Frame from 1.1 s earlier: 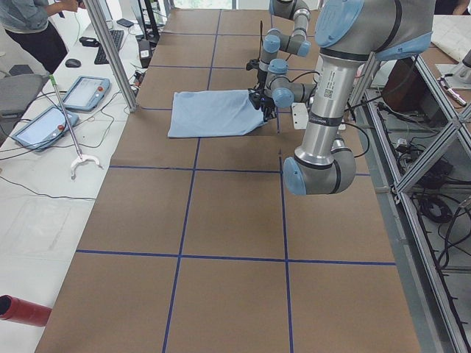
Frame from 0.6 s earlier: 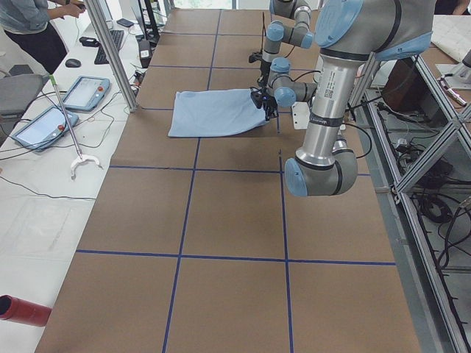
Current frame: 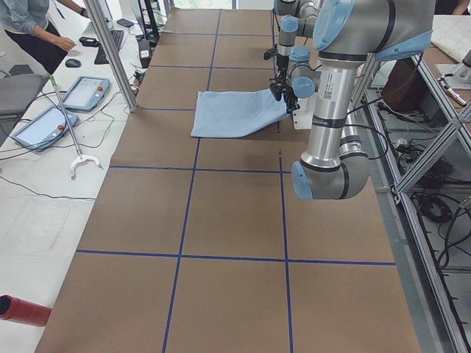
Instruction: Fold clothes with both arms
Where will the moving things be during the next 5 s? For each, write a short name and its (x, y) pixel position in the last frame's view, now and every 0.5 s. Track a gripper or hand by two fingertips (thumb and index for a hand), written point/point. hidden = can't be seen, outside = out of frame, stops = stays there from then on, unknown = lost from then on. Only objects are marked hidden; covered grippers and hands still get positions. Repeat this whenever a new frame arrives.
light blue cloth: (238, 113) (233, 114) (229, 115) (224, 115) (219, 115) stops
bystander's hand: (73, 42)/(74, 48) (77, 47)/(79, 52) (80, 51)/(82, 55) (80, 51)/(82, 55) (80, 51)/(82, 55) (80, 51)/(82, 55) (80, 51)/(82, 55) (80, 51)/(83, 55) (80, 51)/(83, 55) (79, 51)/(83, 56) (77, 55)/(82, 60)
robot's left gripper: (287, 114)/(287, 113) (283, 111)/(283, 110) (251, 110)/(251, 110) (209, 117)/(209, 117) (183, 133)/(180, 124) (180, 135)/(177, 120) (183, 137)/(182, 121) stops
robot's right gripper: (280, 90)/(280, 90) (271, 88)/(271, 88) (246, 88)/(246, 88) (212, 96)/(212, 96) (192, 95)/(196, 93) (190, 91)/(198, 85) (204, 97)/(210, 88) (212, 104)/(215, 92) (210, 101)/(212, 89) (203, 90)/(203, 77) (195, 76)/(196, 64)

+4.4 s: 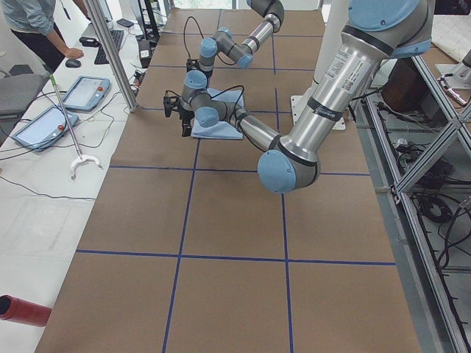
robot's left gripper: (184, 136)/(182, 120) (184, 136)/(182, 120) (171, 162)/(174, 145) (159, 223)/(172, 203) (178, 272)/(195, 249) (190, 285)/(203, 260) (203, 256)/(210, 230) (212, 255)/(217, 229) stops
robot's right gripper: (204, 92)/(204, 79) (197, 80)/(197, 68) (191, 47)/(190, 38) (205, 13)/(202, 7) (225, 1)/outside (230, 2)/outside (228, 2)/outside (229, 2)/outside (233, 4)/outside stops

